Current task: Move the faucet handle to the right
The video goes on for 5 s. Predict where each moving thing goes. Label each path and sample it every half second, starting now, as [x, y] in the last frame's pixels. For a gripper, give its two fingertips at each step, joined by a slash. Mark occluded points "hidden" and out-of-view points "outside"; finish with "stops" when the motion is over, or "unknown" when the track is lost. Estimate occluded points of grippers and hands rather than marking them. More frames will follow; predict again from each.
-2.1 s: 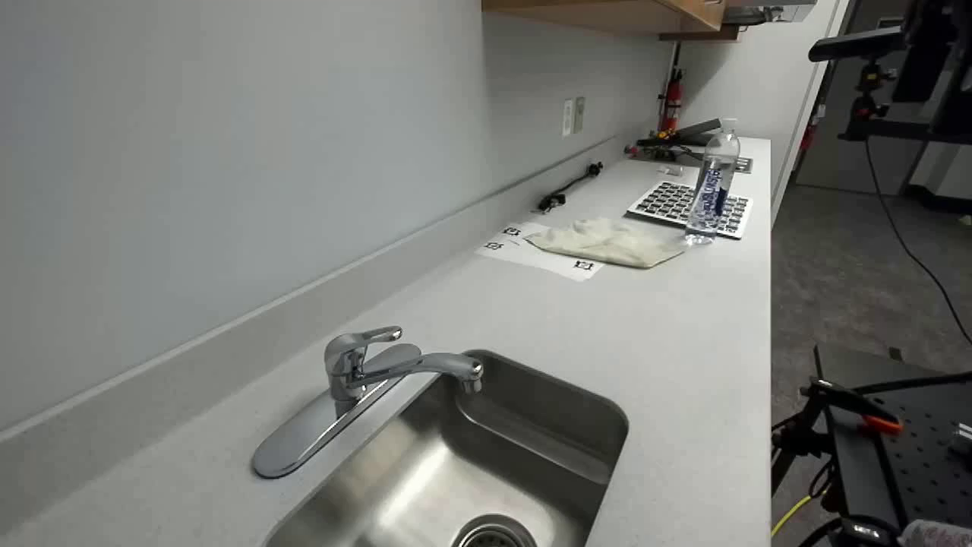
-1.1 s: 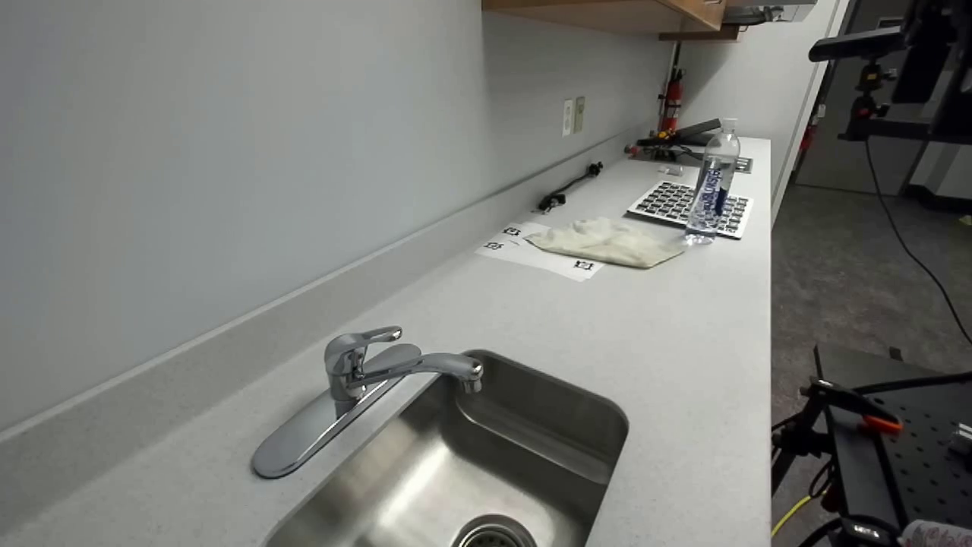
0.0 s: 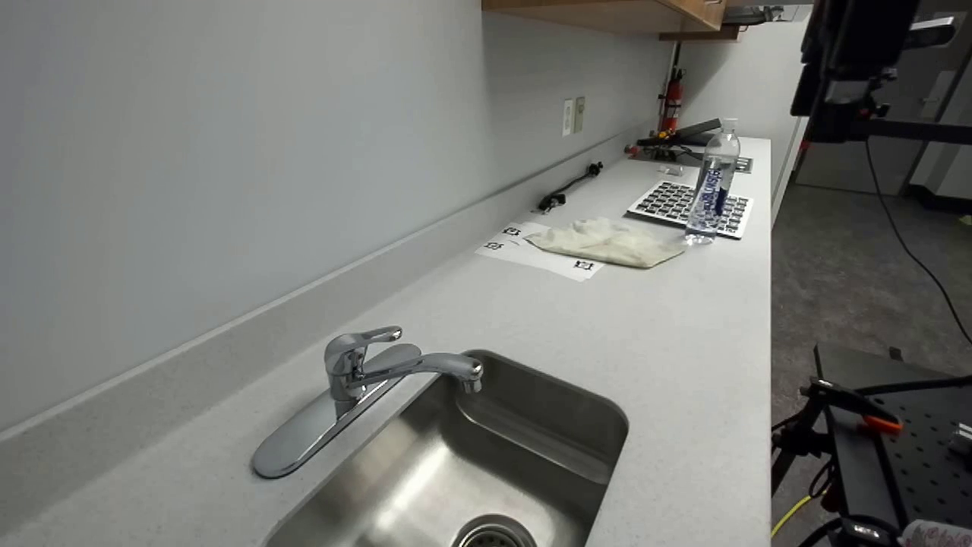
gripper: [805, 113]/[821, 137] [710, 112]/[708, 127] [670, 114]/[663, 126] [670, 116]/[662, 129] [618, 146]/[598, 163] [539, 193]/[501, 217] [475, 255]/[418, 290] [452, 306]/[389, 354] [449, 338]/[389, 392] [434, 351]/[371, 407] [413, 384]/[355, 437]

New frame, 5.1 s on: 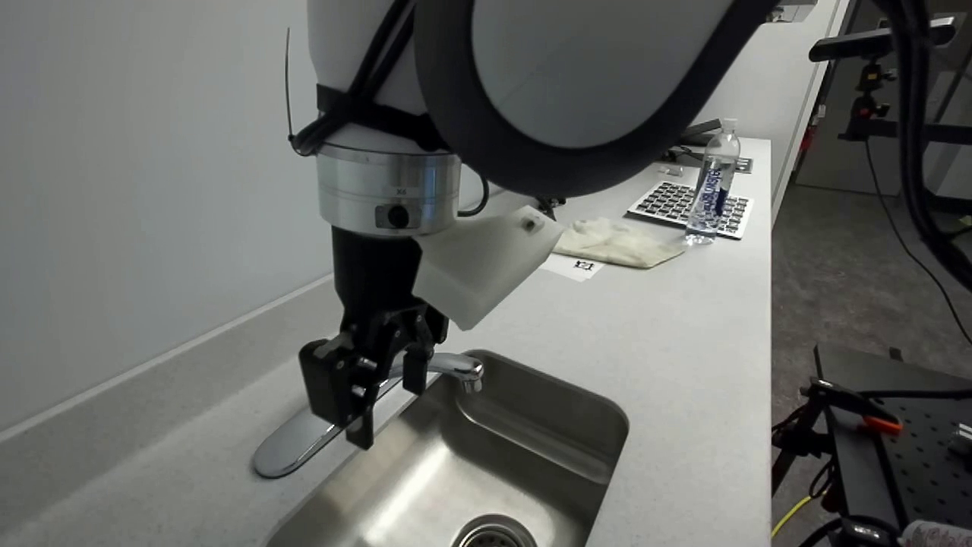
chrome faucet spout: [424, 366] [424, 366] [424, 366] [424, 366] [426, 363] [431, 352] [434, 340] [433, 330] [431, 319] [426, 312] [416, 304]
gripper: [412, 390]/[360, 439] [401, 401]/[388, 414] [403, 391]/[402, 391] [414, 396]/[414, 397] [418, 395]/[418, 396] [429, 368]/[429, 368] [437, 356]/[437, 356] [445, 338]/[444, 338] [446, 326]/[445, 326] [448, 313]/[447, 314] [444, 294]/[444, 294]

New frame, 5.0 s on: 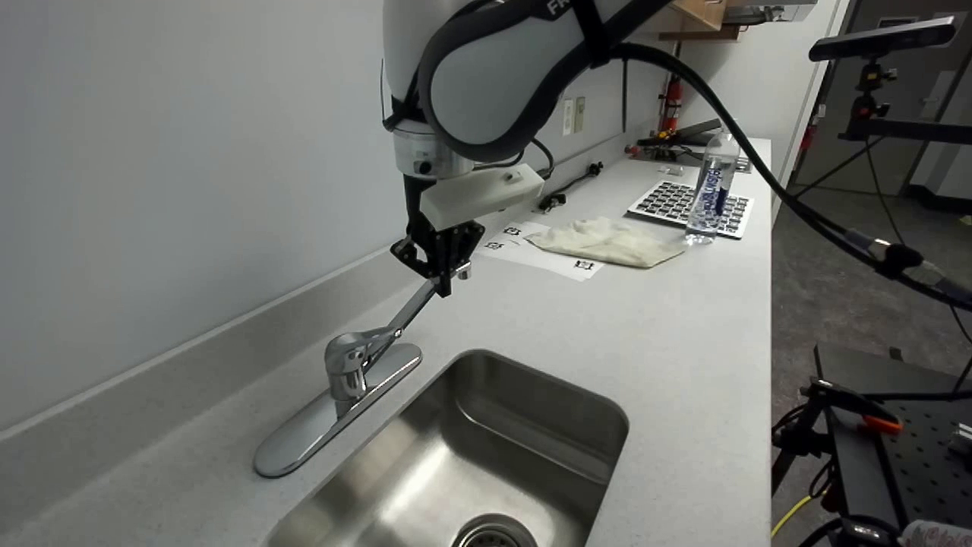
gripper: [444, 294]/[444, 294] [435, 274]/[434, 274] [422, 261]/[421, 261] [392, 245]/[392, 245] [405, 275]/[404, 275] [428, 305]/[427, 305] [430, 340]/[429, 341] [431, 343]/[430, 343] [441, 309]/[441, 309] [454, 269]/[453, 269] [480, 237]/[458, 247]

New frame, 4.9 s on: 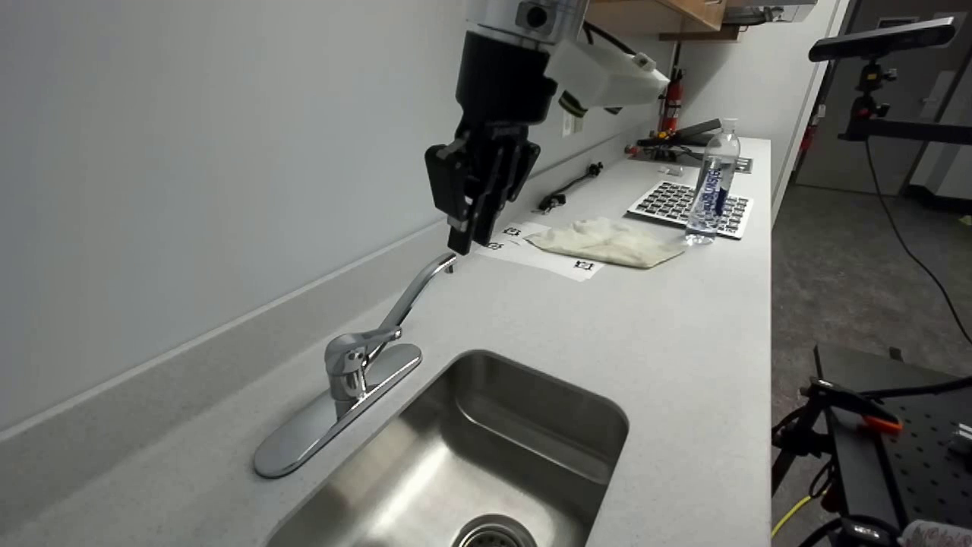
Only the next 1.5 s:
gripper: [477, 241]/[459, 249] [499, 210]/[448, 223] [507, 201]/[451, 214] [507, 201]/[451, 213]

